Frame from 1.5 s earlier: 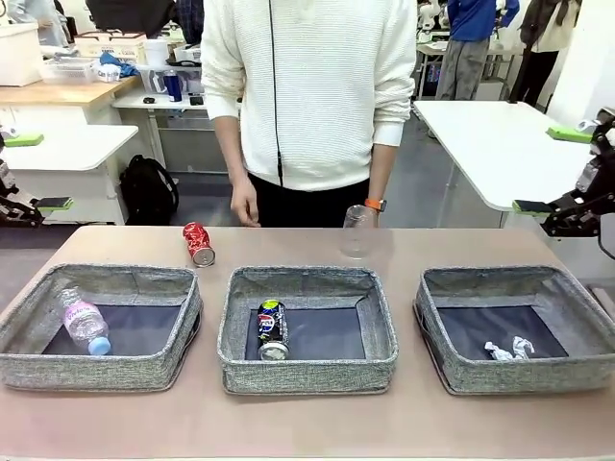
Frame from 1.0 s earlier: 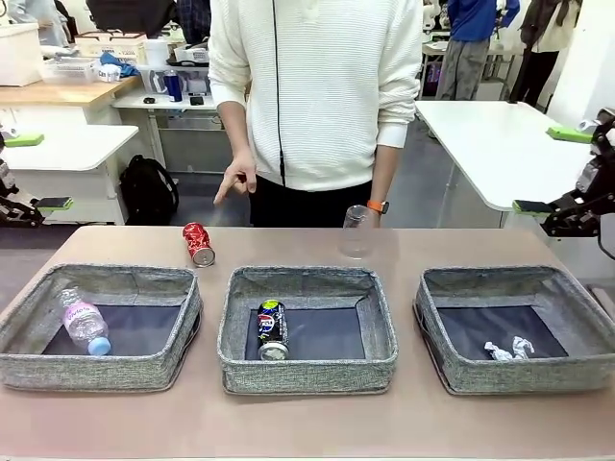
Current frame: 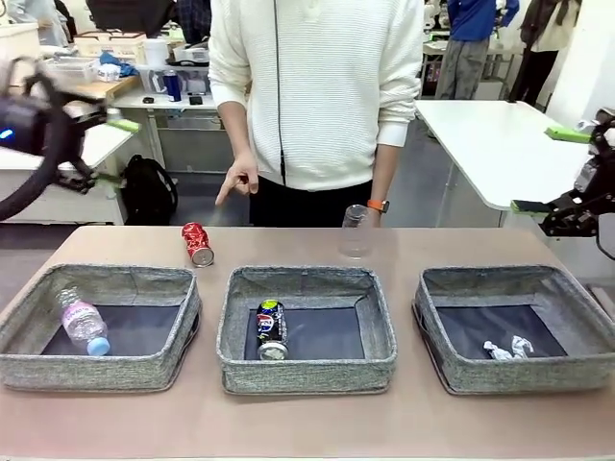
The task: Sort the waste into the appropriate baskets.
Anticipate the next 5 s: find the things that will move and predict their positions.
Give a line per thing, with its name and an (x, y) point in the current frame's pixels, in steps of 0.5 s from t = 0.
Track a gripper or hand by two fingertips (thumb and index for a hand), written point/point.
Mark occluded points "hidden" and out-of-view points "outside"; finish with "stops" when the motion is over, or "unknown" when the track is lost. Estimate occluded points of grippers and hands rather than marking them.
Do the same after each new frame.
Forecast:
crushed red can: (199, 244) (199, 244) (199, 244) (199, 244) (199, 244) (199, 244) (199, 244) (199, 244) (198, 244) (196, 242) (188, 218)
hand on the left: (255, 191)/(216, 205) (254, 193)/(215, 206) (253, 195)/(215, 208) (252, 196)/(214, 209) (252, 196)/(213, 209) (251, 196)/(213, 209) (251, 197)/(216, 211) (251, 198)/(216, 212) (250, 198)/(215, 212) (249, 198)/(213, 213) (244, 209)/(220, 222)
hand on the right: (360, 234)/(365, 245) (361, 235)/(366, 245) (361, 235)/(366, 246) (361, 235)/(366, 246) (360, 235)/(365, 246) (360, 235)/(364, 245) (359, 235)/(364, 246) (359, 235)/(364, 245) (358, 234)/(363, 245) (356, 233)/(360, 244) (348, 231)/(352, 242)
robot's left gripper: (140, 134)/(127, 182) (213, 151)/(180, 182) (213, 151)/(180, 182) (214, 160)/(178, 186) (198, 209)/(159, 225) (212, 226)/(173, 237) (216, 239)/(179, 245) (213, 247)/(179, 252) (211, 249)/(189, 252) (206, 250)/(194, 252) (193, 239)/(181, 241)

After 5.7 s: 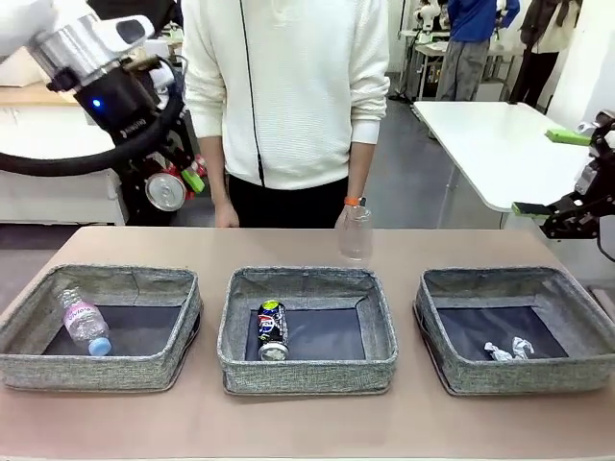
crushed red can: (178, 183) (195, 183) (261, 132) (339, 68) (354, 56) (353, 57) (353, 57) (353, 58) (353, 58) (348, 85) (338, 155)
hand on the left: (236, 226)/(230, 235) (228, 226)/(222, 236) (234, 226)/(229, 236) (244, 226)/(239, 236) (251, 225)/(245, 236) (256, 225)/(250, 236) (262, 224)/(256, 235) (282, 219)/(272, 234) (306, 212)/(291, 232) (320, 208)/(303, 231) (319, 208)/(303, 231)
hand on the right: (336, 229)/(341, 240) (337, 229)/(342, 240) (344, 230)/(349, 242) (352, 233)/(357, 244) (356, 233)/(361, 244) (360, 233)/(365, 244) stops
robot's left gripper: (198, 191)/(183, 198) (199, 194)/(184, 201) (303, 141)/(283, 150) (375, 84)/(349, 93) (383, 83)/(357, 93) (381, 82)/(355, 92) (381, 82)/(355, 92) (381, 82)/(355, 92) (381, 82)/(355, 92) (381, 82)/(355, 92) (379, 98)/(353, 107)

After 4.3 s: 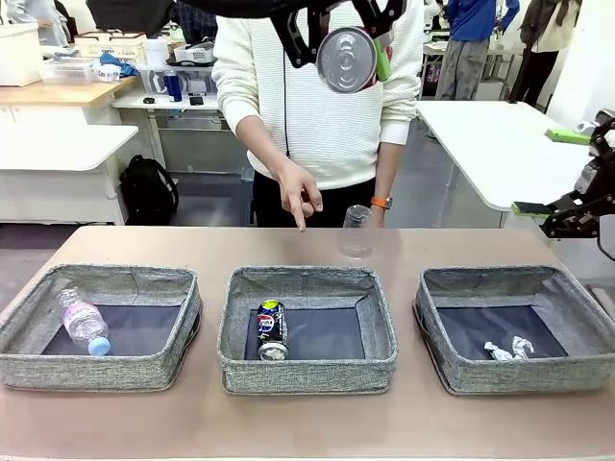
crushed red can: (353, 58) (342, 127) (332, 196) (322, 241) (319, 263) (320, 282) (339, 329) stops
hand on the left: (320, 208)/(303, 230) (320, 208)/(303, 231) (319, 208)/(303, 231) (318, 209)/(302, 232) (316, 210)/(301, 234) (315, 211)/(301, 236) (312, 213)/(297, 239) (276, 198)/(267, 214) (243, 220)/(238, 230) (233, 225)/(228, 235) (235, 225)/(230, 235)
hand on the right: (363, 231)/(368, 242) (363, 231)/(368, 242) (363, 231)/(368, 242) (363, 232)/(368, 243) (363, 232)/(368, 243) (362, 232)/(367, 243) (360, 232)/(365, 243) (351, 231)/(356, 241) (338, 228)/(343, 240) stops
robot's left gripper: (381, 82)/(355, 92) (381, 82)/(355, 92) (367, 185)/(343, 189) (344, 270)/(324, 270) (331, 253)/(312, 254) (352, 243)/(295, 247) (351, 244)/(295, 248) (377, 224)/(318, 234) (317, 106)/(291, 162) (157, 146)/(153, 207) (11, 98)/(51, 167)

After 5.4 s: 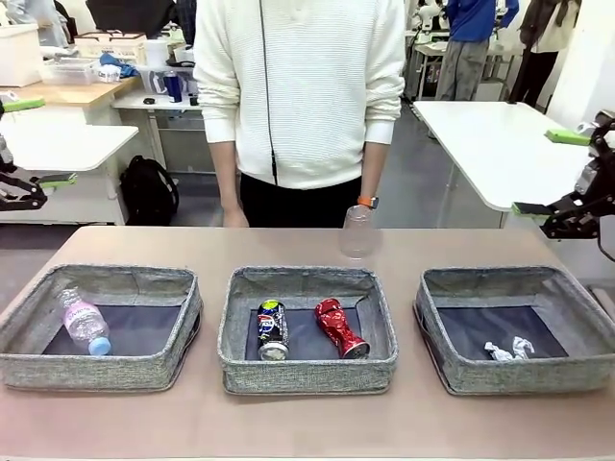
hand on the right: (349, 230)/(354, 241) (356, 232)/(360, 243) (351, 225)/(357, 238) (341, 201)/(356, 219) (332, 177)/(356, 200) (324, 157)/(355, 185) stops
robot's right gripper: (516, 206)/(547, 138) (516, 206)/(547, 138) (516, 206)/(547, 138) (516, 206)/(547, 138) (516, 206)/(547, 138) (515, 209)/(542, 143) (485, 204)/(472, 174) (501, 156)/(470, 151) (471, 178)/(451, 184) (445, 178)/(424, 189) (434, 188)/(418, 203)

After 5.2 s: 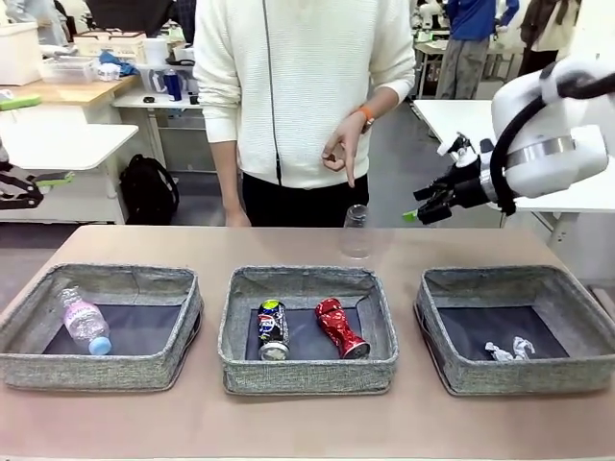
clear plastic cup: (357, 232) (357, 232) (355, 233) (350, 233) (350, 233) (348, 233) (347, 233) (347, 233) (373, 224) (429, 206) (453, 202)
hand on the left: (250, 226)/(244, 236) (250, 226)/(244, 236) (249, 226)/(243, 236) (248, 226)/(242, 236) (248, 226)/(242, 236) (249, 226)/(243, 236) (250, 226)/(244, 236) (249, 226)/(243, 236) (245, 226)/(239, 236) (236, 226)/(230, 236) (224, 226)/(219, 236)
hand on the right: (323, 157)/(353, 187) (323, 157)/(352, 188) (322, 158)/(350, 188) (321, 159)/(349, 189) (320, 159)/(348, 189) (321, 160)/(348, 190) (322, 160)/(349, 191) (322, 160)/(348, 192) (321, 176)/(339, 199) (325, 211)/(328, 217) (338, 228)/(344, 238)
robot's right gripper: (416, 198)/(404, 216) (393, 219)/(387, 240) (369, 232)/(366, 251) (355, 223)/(350, 239) (349, 223)/(342, 237) (342, 227)/(338, 237) (340, 229)/(338, 233) (339, 233)/(338, 235) (342, 233)/(341, 236) (430, 205)/(429, 207) (442, 207)/(442, 211)

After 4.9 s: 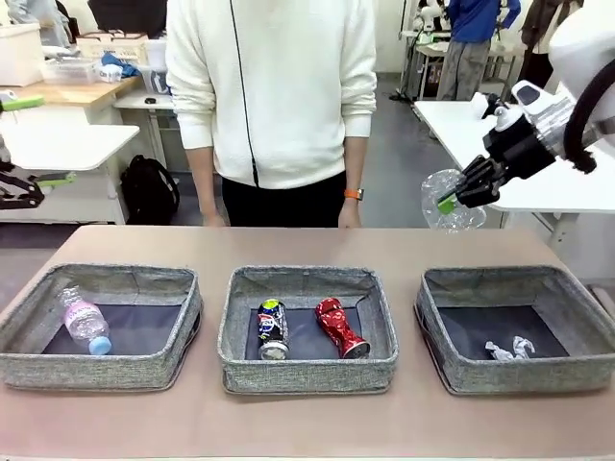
clear plastic cup: (452, 202) (456, 204) (419, 139) (390, 114) (386, 115) (376, 109) (337, 79) (285, 65) (274, 61) stops
hand on the left: (225, 226)/(220, 236) (219, 225)/(214, 235) (222, 226)/(217, 236) (233, 226)/(228, 237) (246, 226)/(240, 237) (256, 227)/(250, 237) stops
hand on the right: (339, 228)/(345, 238) (333, 228)/(338, 239) (336, 228)/(341, 240) (345, 229)/(350, 241) (355, 230)/(359, 243) stops
passerby's left hand: outside outside outside outside outside outside outside outside outside (104, 100)/(112, 99) (175, 98)/(182, 98)
robot's right gripper: (438, 205)/(438, 209) (446, 212)/(445, 215) (414, 143)/(411, 146) (383, 122)/(377, 123) (383, 122)/(377, 123) (375, 121)/(368, 121) (338, 88)/(327, 86) (284, 70)/(270, 65) (277, 69)/(263, 64) stops

